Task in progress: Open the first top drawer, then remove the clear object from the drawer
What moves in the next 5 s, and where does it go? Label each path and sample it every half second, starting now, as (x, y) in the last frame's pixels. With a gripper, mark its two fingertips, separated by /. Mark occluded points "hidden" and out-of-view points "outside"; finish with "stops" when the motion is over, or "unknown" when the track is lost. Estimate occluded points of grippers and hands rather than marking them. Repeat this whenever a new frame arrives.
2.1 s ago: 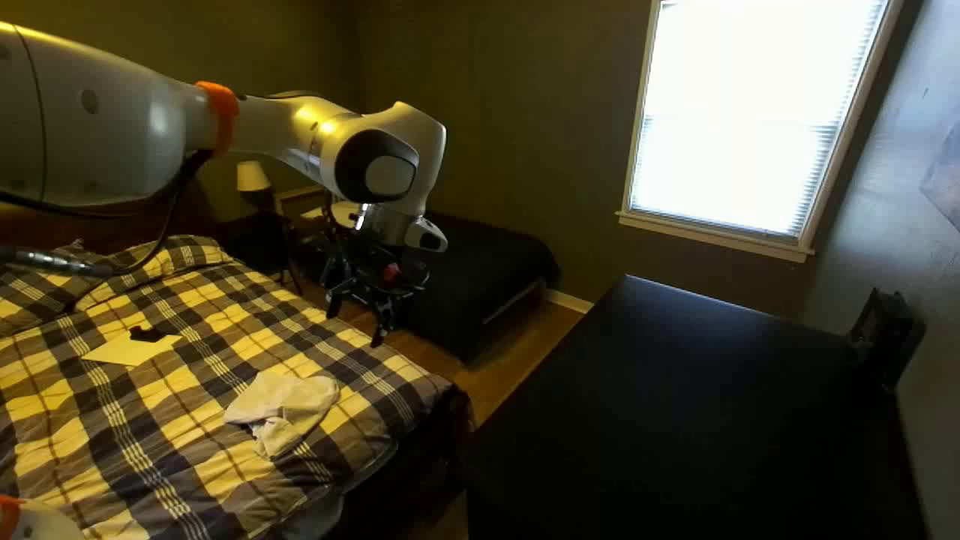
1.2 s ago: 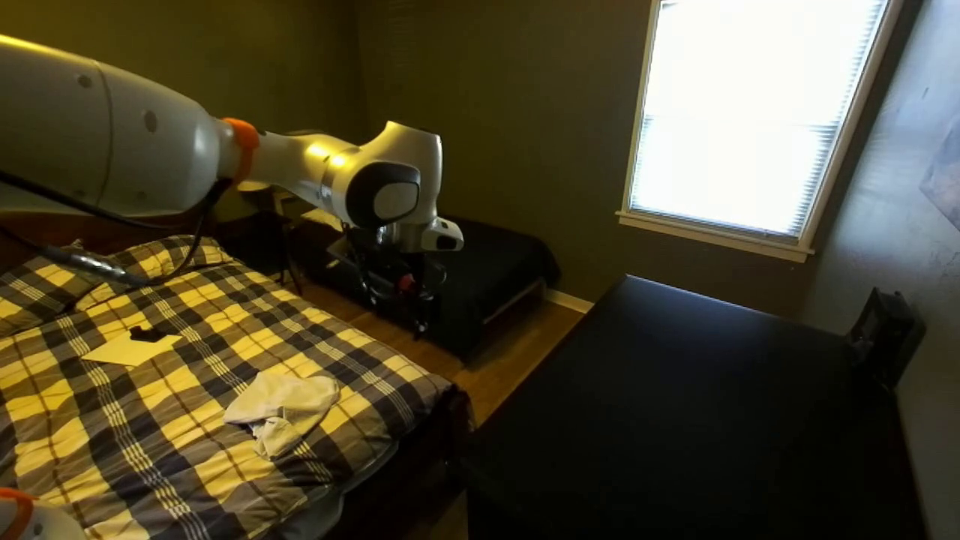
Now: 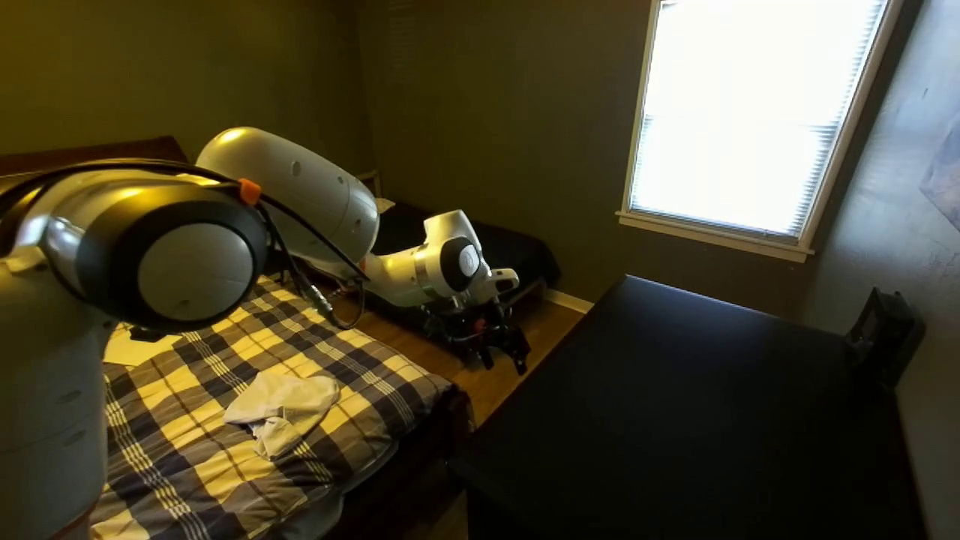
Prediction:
gripper: (524, 372)/(493, 367) (538, 381)/(507, 378) (549, 384)/(519, 382) (549, 392)/(518, 391) (542, 389)/(512, 389) (538, 387)/(509, 390) (531, 385)/(503, 392) (481, 385)/(454, 390) (462, 375)/(437, 374) (481, 351)/(458, 343) (500, 353)/(476, 344)

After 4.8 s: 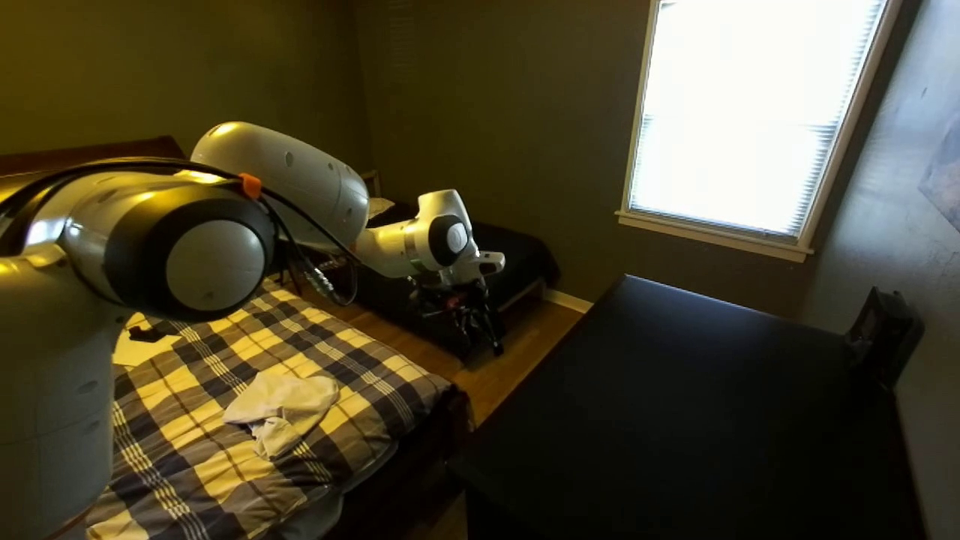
black dresser drawer: hidden hidden hidden hidden hidden hidden hidden (530, 395) (488, 377) (480, 374) (480, 374)
gripper: (501, 353)/(477, 344) (506, 354)/(481, 345) (530, 365)/(501, 357) (545, 384)/(514, 375) (547, 390)/(515, 382) (543, 389)/(510, 382) (533, 385)/(500, 378) (501, 369)/(470, 366) (458, 347)/(429, 351) (450, 335)/(423, 343) (443, 309)/(420, 315)

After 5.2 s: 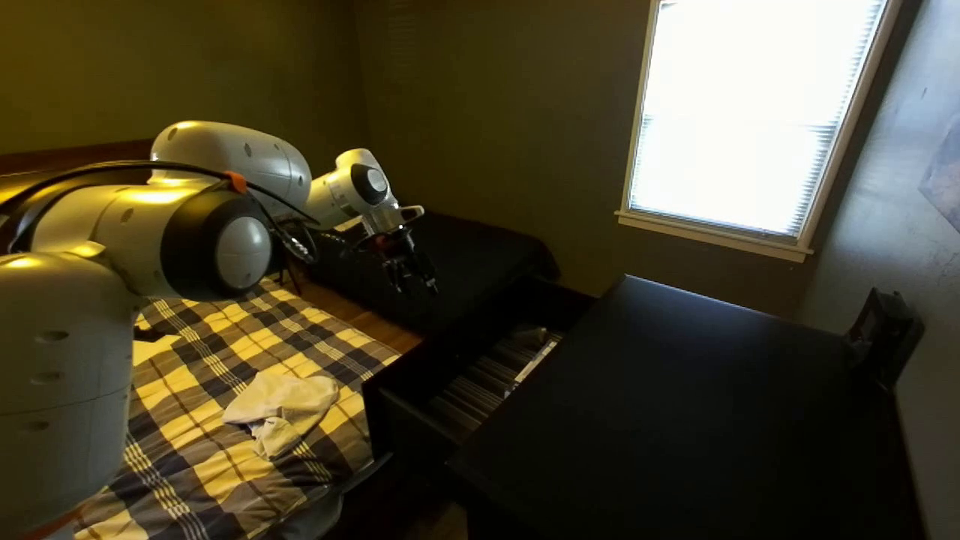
gripper: (435, 294)/(413, 298) (429, 265)/(409, 261) (465, 265)/(449, 249) (508, 279)/(494, 258) (527, 310)/(514, 287) (530, 346)/(518, 322) (529, 371)/(518, 347) (539, 378)/(526, 354) (548, 377)/(534, 354) (546, 383)/(534, 361) (541, 383)/(535, 370)

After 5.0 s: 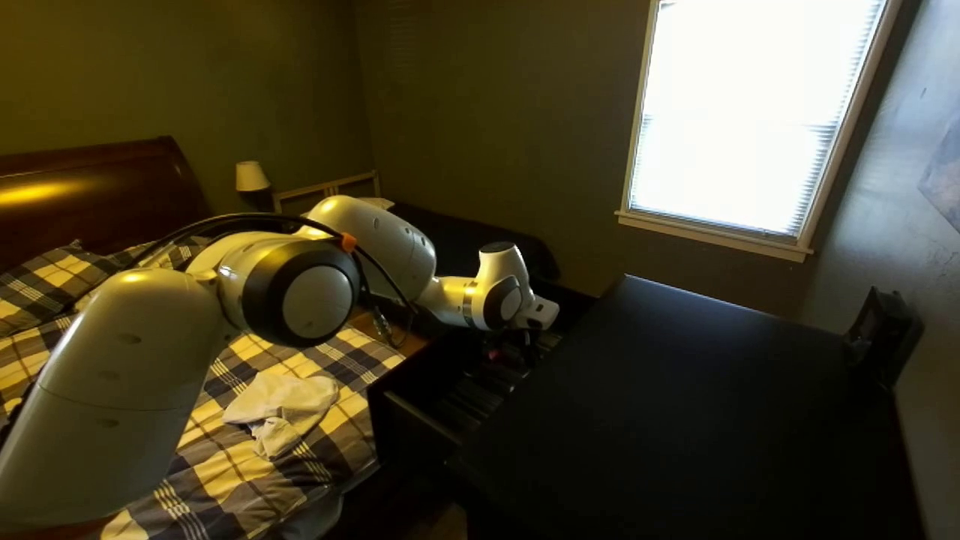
small clear bottle: (519, 349) (516, 347) (516, 347) (516, 349) (518, 349) (518, 348) (518, 348) (518, 348) (518, 346) (518, 340) (523, 294)
gripper: (541, 383)/(535, 370) (530, 346)/(523, 334) (521, 322)/(514, 311) (518, 330)/(511, 320) (513, 341)/(500, 323) (517, 350)/(502, 328) (522, 352)/(508, 331) (523, 351)/(514, 337) (528, 350)/(518, 334) (527, 341)/(520, 330) (522, 284)/(517, 273)

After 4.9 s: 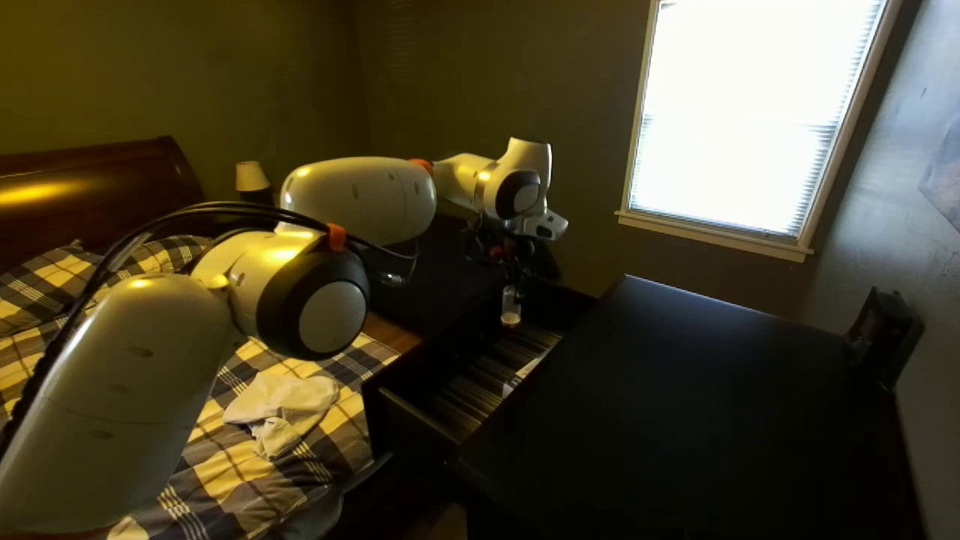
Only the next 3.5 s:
small clear bottle: (511, 306) (557, 262) (611, 269) (654, 281) (643, 308) (618, 330) stops
gripper: (520, 303)/(514, 293) (556, 251)/(554, 239) (615, 265)/(619, 252) (656, 275)/(662, 260) (645, 303)/(652, 290) (620, 323)/(629, 311) (616, 325)/(626, 311) (597, 308)/(612, 285)

